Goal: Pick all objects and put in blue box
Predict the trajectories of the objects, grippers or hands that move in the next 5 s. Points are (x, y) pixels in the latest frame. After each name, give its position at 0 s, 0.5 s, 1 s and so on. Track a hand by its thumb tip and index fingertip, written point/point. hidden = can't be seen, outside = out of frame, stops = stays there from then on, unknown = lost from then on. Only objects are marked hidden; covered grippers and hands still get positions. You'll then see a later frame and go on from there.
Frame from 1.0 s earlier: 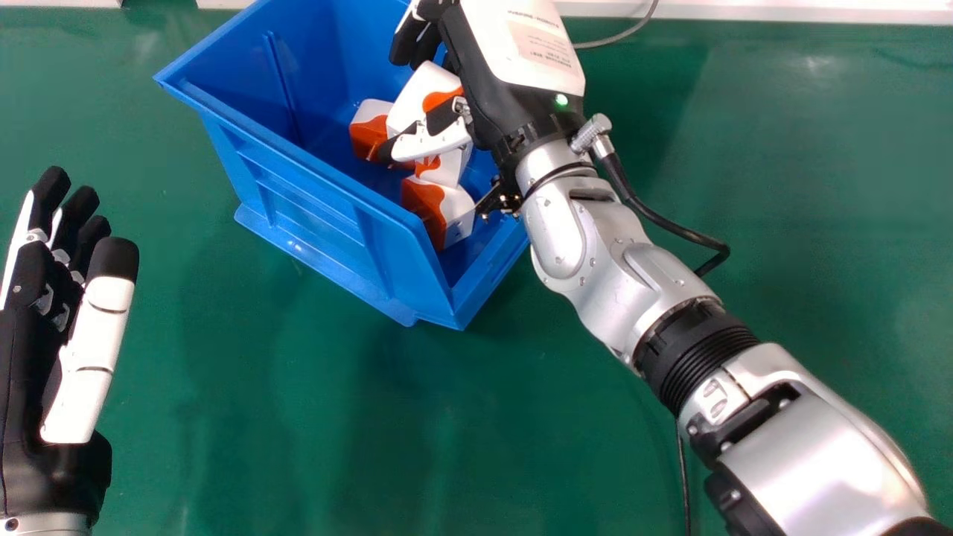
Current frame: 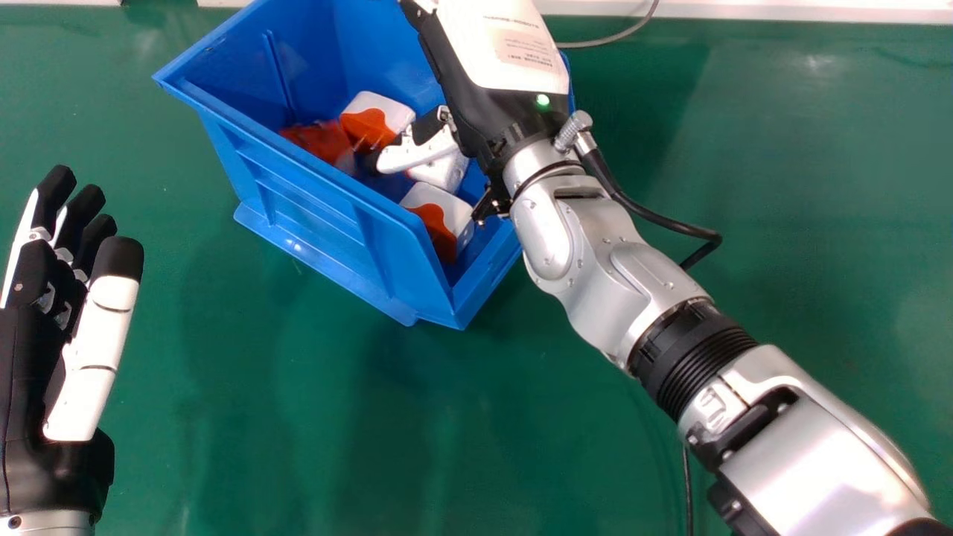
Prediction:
left robot hand: (122, 243)/(63, 171) (121, 246)/(63, 176) (122, 244)/(64, 174) (134, 243)/(78, 175) (147, 247)/(93, 178) (161, 259)/(109, 185) (181, 289)/(130, 215) (199, 305)/(146, 232) (210, 291)/(159, 221) (230, 276)/(182, 212) (249, 271)/(202, 212)
right robot hand: (366, 161)/(412, 13) (359, 152)/(421, 7) (351, 150)/(420, 3) (401, 162)/(497, 1) (470, 194)/(594, 6) (570, 255)/(719, 19) (622, 282)/(737, 138) (720, 273)/(753, 213) (788, 238)/(761, 209) (772, 222)/(753, 195) (749, 215)/(744, 186)

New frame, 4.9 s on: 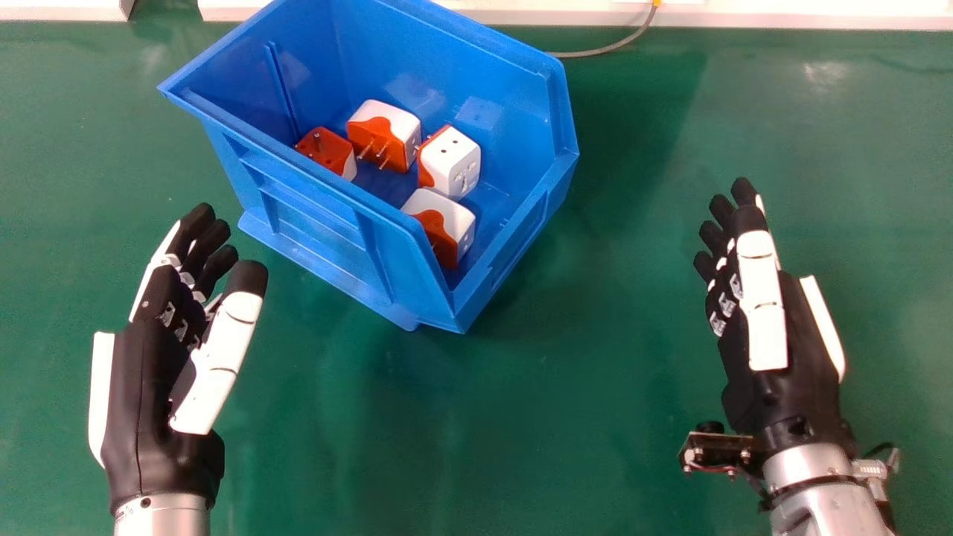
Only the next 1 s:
left robot hand: (252, 266)/(204, 208) (239, 287)/(194, 228) (227, 307)/(184, 248)
right robot hand: (749, 211)/(742, 183) (749, 229)/(752, 196) (749, 246)/(763, 209)

